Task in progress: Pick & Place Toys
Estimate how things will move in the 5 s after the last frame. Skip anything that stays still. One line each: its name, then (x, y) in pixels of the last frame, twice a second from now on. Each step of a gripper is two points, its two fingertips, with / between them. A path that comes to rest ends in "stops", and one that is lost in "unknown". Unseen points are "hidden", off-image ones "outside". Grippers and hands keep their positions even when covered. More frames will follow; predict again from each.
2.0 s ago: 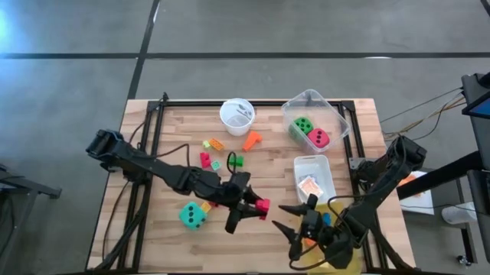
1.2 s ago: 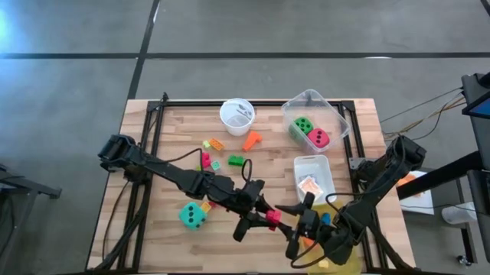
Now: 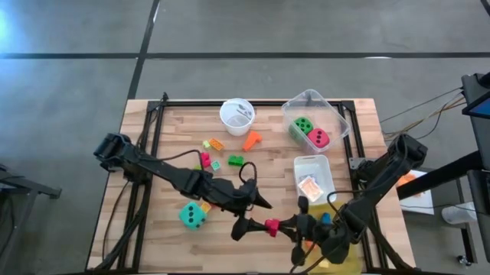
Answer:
pink toy block: (273, 227) (290, 231) (318, 237) (321, 237) (323, 236) (324, 236) (324, 236) (324, 236) (324, 236) (324, 236) hidden
robot's left gripper: (272, 208)/(269, 229) (244, 205)/(247, 224) (228, 196)/(236, 213) (228, 196)/(235, 213) (224, 194)/(233, 211) (224, 194)/(233, 211) (224, 194)/(233, 211) (221, 193)/(229, 210) (213, 191)/(223, 207) (205, 182)/(216, 196) (205, 188)/(216, 203)
robot's right gripper: (272, 226)/(272, 226) (292, 230)/(292, 230) (325, 239)/(325, 239) (339, 247)/(339, 247) (337, 250)/(337, 250) (334, 252)/(334, 252) (335, 254)/(335, 254) (335, 259)/(336, 250) (340, 267)/(343, 252) (330, 272)/(332, 255) (314, 268)/(313, 250)

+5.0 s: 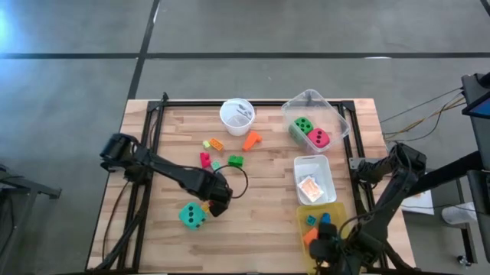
robot's left gripper: (205, 188)/(216, 203) (207, 191)/(216, 205) (208, 193)/(214, 203) (207, 199)/(212, 206) (208, 200)/(212, 206) (219, 202)/(222, 208) (257, 209)/(257, 216) (264, 211)/(262, 219) (265, 211)/(263, 219) (266, 210)/(263, 218) (266, 207)/(262, 223)
robot's right gripper: (314, 268)/(313, 250) (306, 260)/(305, 242) (303, 258)/(303, 240) (303, 258)/(303, 240) (302, 258)/(302, 240) (289, 243)/(292, 225) (273, 235)/(279, 217) (263, 222)/(270, 204) (256, 221)/(262, 203) (258, 214)/(259, 209) (257, 219)/(258, 213)

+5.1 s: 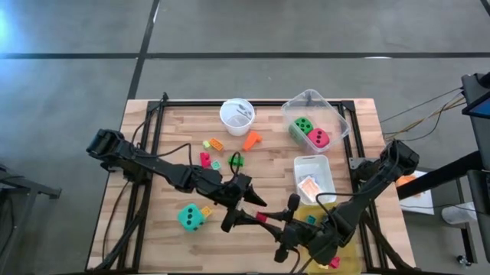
small pink-red toy block: (261, 218) (289, 229) (311, 225) hidden hidden hidden hidden hidden hidden hidden hidden
robot's left gripper: (266, 207)/(261, 224) (249, 195)/(251, 213) (240, 191)/(244, 208) (239, 191)/(243, 208) (237, 191)/(242, 208) (237, 191)/(242, 208) (237, 191)/(242, 208) (237, 191)/(242, 207) (222, 171)/(233, 184) (207, 186)/(213, 202) (205, 198)/(212, 214)
robot's right gripper: (258, 221)/(259, 216) (283, 238)/(283, 233) (327, 230)/(329, 226) (334, 233)/(336, 228) (336, 225)/(337, 222) (332, 229)/(333, 225) (331, 230)/(333, 226) (328, 237)/(334, 222) (328, 245)/(334, 229) (308, 249)/(313, 231) (292, 247)/(296, 227)

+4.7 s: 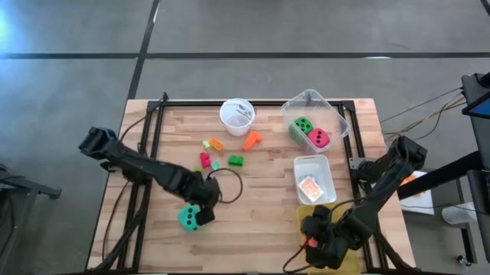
robot's left gripper: (205, 194)/(211, 212) (206, 198)/(213, 215) (201, 201)/(208, 217) (202, 203)/(208, 218) (209, 212)/(211, 218) (249, 220)/(250, 227) (271, 231)/(269, 239) (273, 233)/(270, 241) (273, 232)/(271, 240) (273, 231)/(271, 239) (269, 225)/(263, 248)
robot's right gripper: (301, 246)/(305, 227) (289, 251)/(292, 231) (288, 253)/(290, 233) (288, 253)/(291, 233) (286, 249)/(289, 229) (276, 243)/(279, 222) (268, 237)/(276, 221) (263, 239)/(270, 222) (262, 241)/(268, 226) (264, 236)/(266, 230) (266, 241)/(268, 234)

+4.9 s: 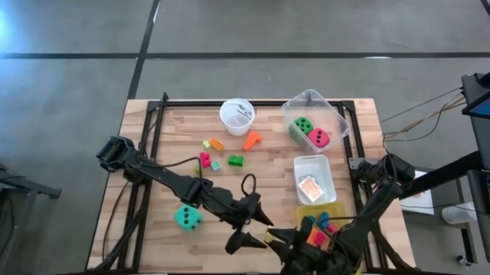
robot's left gripper: (273, 227)/(266, 248) (247, 202)/(250, 224) (236, 194)/(240, 215) (230, 191)/(236, 211) (227, 187)/(234, 207) (226, 187)/(233, 206) (225, 184)/(233, 203) (221, 173)/(231, 191) (220, 173)/(230, 191) (218, 171)/(228, 188) (200, 152)/(214, 165)
robot's right gripper: (265, 238)/(267, 232) (276, 257)/(275, 248) (310, 271)/(308, 262) (335, 256)/(336, 248) (337, 260)/(337, 253) (338, 257)/(339, 250) (337, 260)/(338, 253) (336, 263)/(338, 250) (336, 266)/(339, 247) (337, 265)/(340, 245) (312, 257)/(314, 235)

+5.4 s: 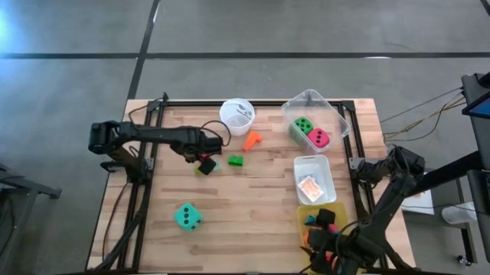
lime green toy block: (198, 170) (198, 170) (198, 170) hidden (199, 172) (199, 173) (209, 178) (226, 186) (242, 194) (260, 209) (273, 220)
robot's left gripper: (186, 155)/(201, 166) (190, 162)/(203, 172) (192, 164)/(205, 174) (196, 166)/(203, 173) (199, 170)/(203, 174) (196, 169)/(206, 178) (198, 172)/(204, 177) (201, 177)/(205, 181) (241, 191)/(243, 195) (263, 209)/(261, 215) (279, 222)/(277, 228)
robot's right gripper: (301, 245)/(304, 224) (299, 244)/(303, 223) (299, 244)/(302, 223) (299, 243)/(303, 223) (299, 244)/(302, 223) (299, 244)/(302, 223) (298, 244)/(302, 223) (298, 244)/(302, 223) (277, 236)/(283, 214) (266, 232)/(276, 213) (266, 230)/(276, 211)

